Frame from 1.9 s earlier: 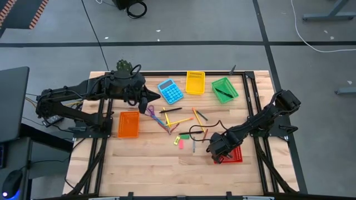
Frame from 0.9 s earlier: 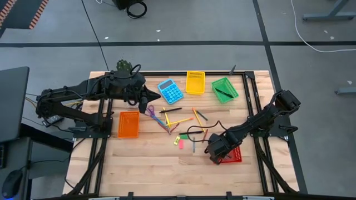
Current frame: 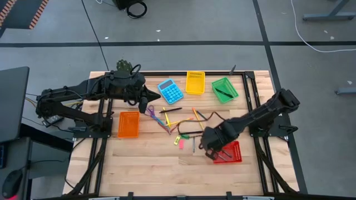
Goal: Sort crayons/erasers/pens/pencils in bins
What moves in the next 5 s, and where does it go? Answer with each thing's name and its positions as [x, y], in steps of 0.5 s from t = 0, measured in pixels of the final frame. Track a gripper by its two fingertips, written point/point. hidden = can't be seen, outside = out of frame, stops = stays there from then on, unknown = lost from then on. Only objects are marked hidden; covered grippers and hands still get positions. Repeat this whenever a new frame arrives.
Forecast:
robot's right gripper: [213, 146]/[215, 144] [201, 122]/[204, 121] [199, 115]/[201, 113] [200, 116]/[202, 113] [199, 115]/[201, 113] [199, 115]/[201, 113] [199, 115]/[201, 113] [200, 115]/[202, 112] [202, 117]/[204, 115] stops

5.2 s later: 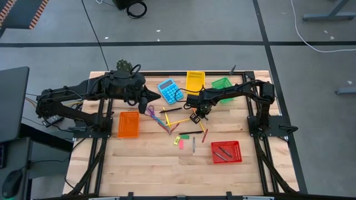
dark green crayon: [202, 116] [202, 116] [202, 117] [202, 118] [203, 118] [204, 118] [204, 118] [204, 118] [210, 120] [216, 124] [226, 153]
robot's right gripper: [202, 117]/[203, 116] [202, 117]/[203, 116] [202, 117]/[203, 116] [201, 117]/[202, 115] [202, 120]/[203, 118] [205, 121]/[207, 119] [206, 120]/[207, 119] [204, 120]/[205, 119] [211, 122]/[212, 121] [217, 127]/[218, 126] [228, 147]/[229, 146]

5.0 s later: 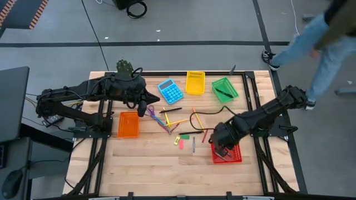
robot's left gripper: [159, 99]/[159, 99] [159, 99]/[160, 99] [159, 99]/[160, 99] [159, 99]/[160, 99] [159, 99]/[160, 100] [159, 99]/[160, 100] [159, 99]/[160, 100] [159, 99]/[159, 100] [160, 106]/[161, 107] [164, 112]/[164, 113] [165, 115]/[165, 117]
robot's right gripper: [228, 147]/[229, 146] [227, 153]/[228, 152] [226, 154]/[227, 153] [225, 154]/[226, 153] [224, 154]/[225, 153] [225, 154]/[225, 153] [223, 156]/[225, 154] [224, 157]/[225, 155] [224, 155]/[225, 153] [226, 152]/[227, 151] [218, 146]/[220, 144]

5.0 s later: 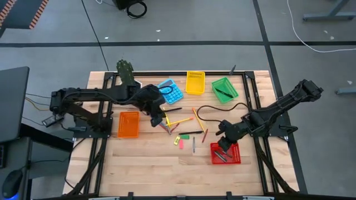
robot's left gripper: [165, 115]/[165, 117] [162, 108]/[162, 109] [158, 107]/[158, 108] [158, 107]/[158, 108] [159, 105]/[159, 106] [160, 103]/[160, 104] stops
robot's right gripper: [218, 146]/[220, 144] [197, 129]/[198, 127] [198, 134]/[198, 131] [194, 133]/[194, 130] [197, 132]/[197, 129] [197, 132]/[197, 129] [199, 133]/[199, 130] [198, 133]/[198, 130] stops

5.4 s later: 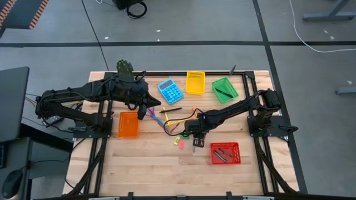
black pen: [191, 133] [190, 132] [190, 131] [189, 125] hidden hidden [225, 88] [226, 89] [224, 89] stops
robot's left gripper: [160, 103]/[161, 103] [160, 103]/[161, 103] [160, 103]/[161, 103] [160, 103]/[161, 103] [160, 103]/[161, 103] [160, 103]/[160, 103] [160, 99]/[160, 99] [160, 96]/[160, 96] stops
robot's right gripper: [196, 135]/[196, 132] [197, 136]/[198, 132] [195, 134]/[196, 132] [193, 130]/[194, 129] [199, 117]/[199, 116] [209, 96]/[210, 95] [228, 95]/[229, 94] [228, 94]/[229, 93] [227, 94]/[228, 93] stops

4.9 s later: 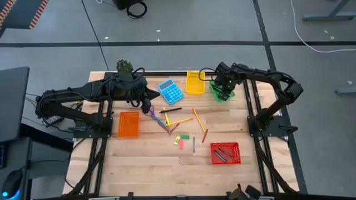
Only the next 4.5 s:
robot's left gripper: [159, 94]/[160, 94] [159, 94]/[160, 94] [159, 94]/[160, 94] [159, 93]/[159, 93] [162, 96]/[163, 96] [164, 102]/[166, 105] [168, 109]/[170, 112] [167, 112]/[168, 115] [167, 103]/[168, 106] [164, 98]/[165, 102]
robot's right gripper: [225, 92]/[225, 91] [227, 96]/[228, 95] [226, 96]/[228, 93] [225, 88]/[227, 86] [218, 94]/[220, 92] [219, 98]/[221, 96] [225, 91]/[228, 89] stops

